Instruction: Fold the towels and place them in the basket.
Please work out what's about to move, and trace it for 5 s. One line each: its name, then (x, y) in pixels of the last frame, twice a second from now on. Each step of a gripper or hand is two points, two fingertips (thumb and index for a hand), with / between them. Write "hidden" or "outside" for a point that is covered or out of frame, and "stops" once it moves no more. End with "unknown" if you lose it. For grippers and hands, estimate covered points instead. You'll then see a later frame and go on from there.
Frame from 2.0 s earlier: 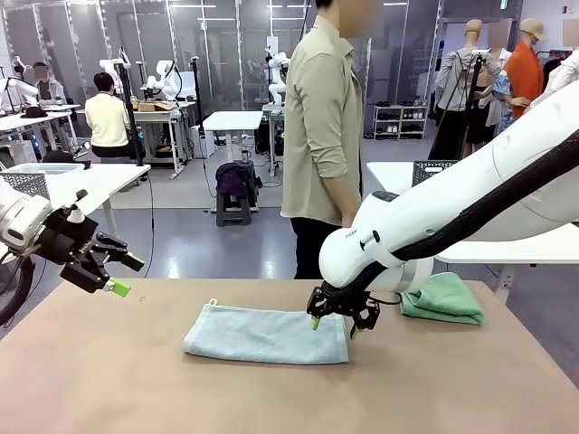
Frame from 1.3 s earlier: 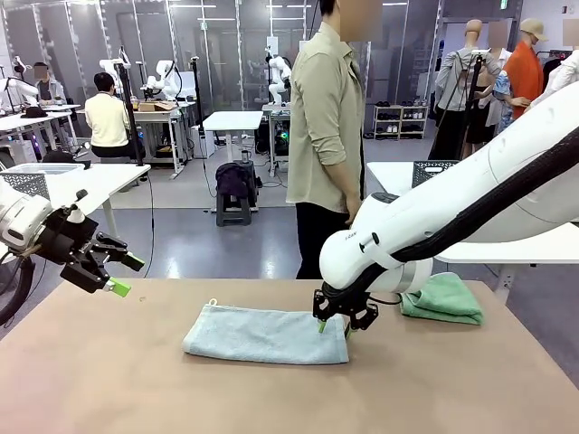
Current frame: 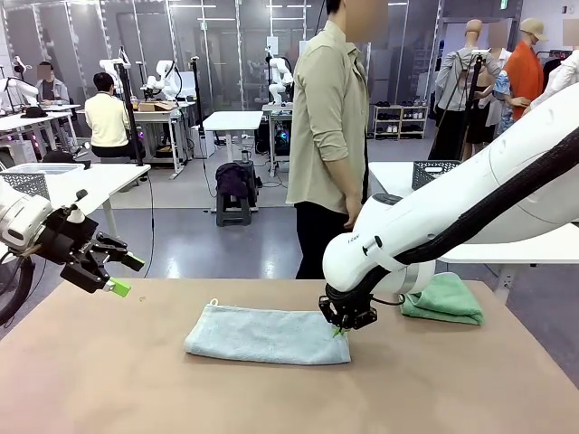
light blue towel: (270, 335) (276, 334) (281, 334) stops
hand on the left: (356, 222)/(345, 228) (354, 224)/(342, 230) (352, 224)/(339, 229) (351, 220)/(339, 226) (350, 216)/(338, 221) (349, 215)/(335, 220) (349, 214)/(336, 219) (349, 214)/(336, 219) (350, 214)/(337, 219) (354, 214)/(343, 220) (348, 219)/(334, 225)
robot's right gripper: (339, 336)/(338, 335) (342, 334)/(340, 334) (351, 329)/(349, 329) (342, 316)/(340, 316) (341, 318)/(340, 317) (349, 324)/(345, 323) (366, 325)/(341, 321) (370, 331)/(343, 327) (365, 339)/(344, 336) (362, 341)/(341, 337) (356, 340)/(347, 338)

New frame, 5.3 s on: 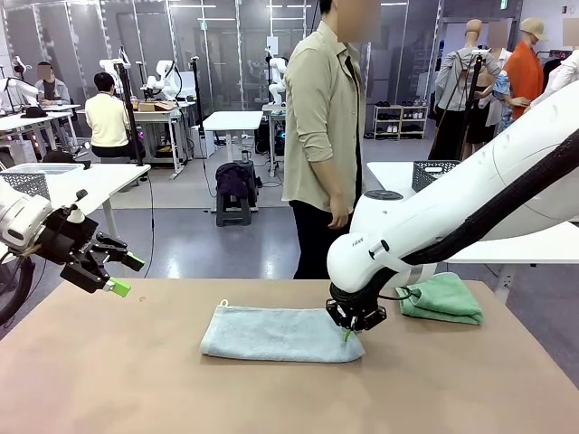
light blue towel: (282, 335) (281, 334) (272, 334) (257, 335) (242, 335) (238, 338) (233, 340) (236, 334) (234, 337) stops
hand on the left: (345, 222)/(329, 228) (346, 224)/(331, 230) (343, 225)/(329, 230) (338, 223)/(325, 229) (332, 222)/(321, 229) (331, 220)/(320, 226) (330, 217)/(319, 223) (339, 217)/(328, 223) (345, 218)/(334, 224) (343, 218)/(331, 225) (338, 219)/(327, 225)
robot's right gripper: (351, 339)/(350, 339) (351, 339)/(349, 338) (338, 317)/(336, 317) (298, 310)/(296, 310) (248, 308)/(246, 308) (222, 303)/(220, 302) (210, 315)/(208, 314) (219, 301)/(217, 300) (225, 304)/(212, 298) (228, 304)/(207, 295) (276, 298)/(247, 293)

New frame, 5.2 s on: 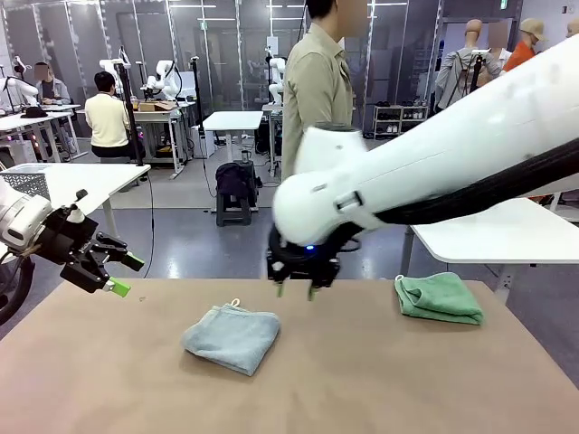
hand on the left: (337, 219)/(326, 225) (328, 223)/(317, 230) (319, 228)/(308, 235) (312, 231)/(302, 239) (313, 231)/(304, 238) (318, 226)/(309, 233) (324, 219)/(315, 226) (330, 215)/(322, 222) stops
robot's right gripper: (311, 296)/(282, 291) (352, 296)/(320, 287) (350, 298)/(318, 290) (349, 298)/(318, 290) (313, 332)/(283, 319) (289, 346)/(262, 330) (278, 346)/(253, 330) (270, 349)/(246, 333) (266, 350)/(248, 338) (259, 345)/(253, 341) (258, 345)/(256, 344)

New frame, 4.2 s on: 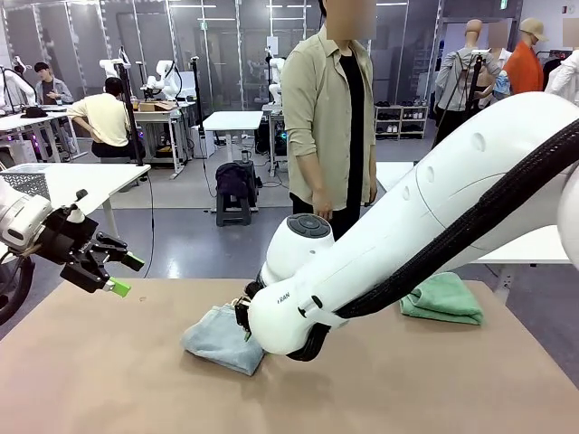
light blue towel: (233, 338) (232, 338) (232, 338) (232, 338) (236, 332) (262, 314) (313, 293) (358, 283) (368, 277) (369, 274) (380, 267)
robot's right gripper: (261, 347)/(250, 340) (257, 344)/(257, 343) (258, 345)/(257, 344) (258, 345)/(257, 344) (265, 330)/(263, 329) (279, 290)/(277, 289) (322, 259)/(320, 258) (363, 244)/(361, 244) (371, 241)/(369, 241) (370, 241)/(369, 241) (384, 234)/(383, 234)

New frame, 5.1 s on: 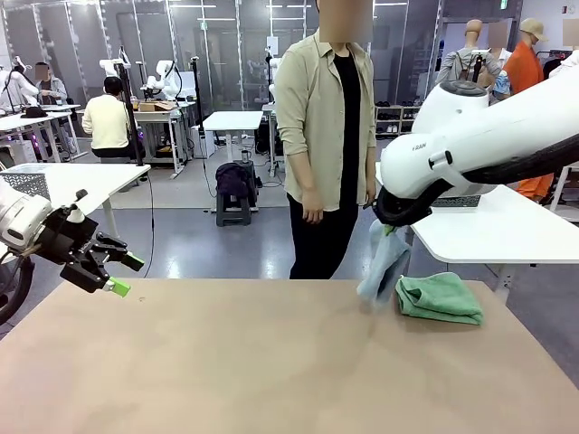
light blue towel: (385, 265) (396, 260) (414, 266) (423, 272) (431, 278) (437, 283) stops
hand on the left: (322, 217)/(317, 223) (318, 221)/(314, 227) (313, 226)/(308, 232) (310, 230)/(304, 237) (306, 234)/(301, 241) (299, 239)/(293, 244) (299, 240)/(293, 246) (315, 238)/(309, 244) (319, 243)/(314, 250) (320, 252)/(315, 258) (333, 262)/(326, 268)
hand on the right: (368, 202)/(364, 209) (365, 203)/(360, 211) (360, 206)/(356, 213) (357, 209)/(353, 215) (355, 211)/(351, 218) (352, 214)/(349, 220) (355, 214)/(354, 221) (371, 218)/(369, 226) (380, 227)/(376, 235) (387, 237)/(381, 245) (390, 251)/(387, 259)
robot's left gripper: (126, 291)/(140, 266) (126, 291)/(140, 266) (126, 291)/(140, 266) (126, 291)/(140, 266) (126, 291)/(140, 266) (126, 291)/(140, 266) (126, 291)/(140, 267) (126, 291)/(140, 266) (126, 291)/(140, 266) (125, 290)/(139, 266) (35, 239)/(48, 247)
robot's right gripper: (391, 231)/(389, 231) (405, 227)/(403, 226) (424, 232)/(423, 232) (449, 249)/(447, 249) (462, 258)/(454, 259) (477, 258)/(455, 260) (510, 237)/(474, 241) (520, 230)/(474, 231) (518, 225)/(473, 225) (516, 226)/(471, 226) (531, 196)/(491, 173)

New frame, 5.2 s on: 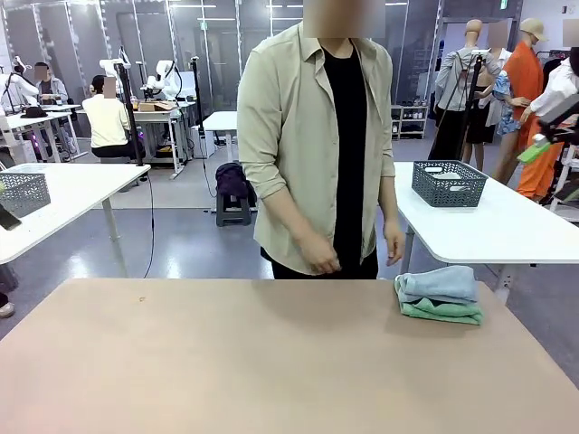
light blue towel: (437, 285) (437, 285) (436, 285) (432, 251) (426, 193) (451, 152) (451, 178) stops
green towel: (439, 298) (439, 298) (440, 300) (437, 264) (429, 202) (453, 164) (450, 188) stops
hand on the left: (339, 267)/(331, 272) (388, 263)/(382, 284) (410, 274)/(399, 300) (417, 250)/(411, 269) (427, 208)/(430, 215) (443, 166)/(438, 175) (394, 232)/(385, 238) (382, 249)/(366, 256) (400, 247)/(384, 254) (389, 249)/(376, 257) (377, 218)/(367, 224)
hand on the right: (391, 257)/(390, 265) (441, 261)/(453, 268) (454, 276)/(472, 280) (441, 244)/(456, 247) (423, 183)/(432, 184) (432, 149)/(445, 146) (436, 169)/(444, 169) (417, 156)/(427, 152) outside outside outside
robot's left gripper: (4, 200)/(20, 228) outside/(4, 177) outside outside outside outside outside outside outside stops
robot's right gripper: (552, 197)/(518, 163) outside/(576, 145) outside outside outside outside outside outside stops

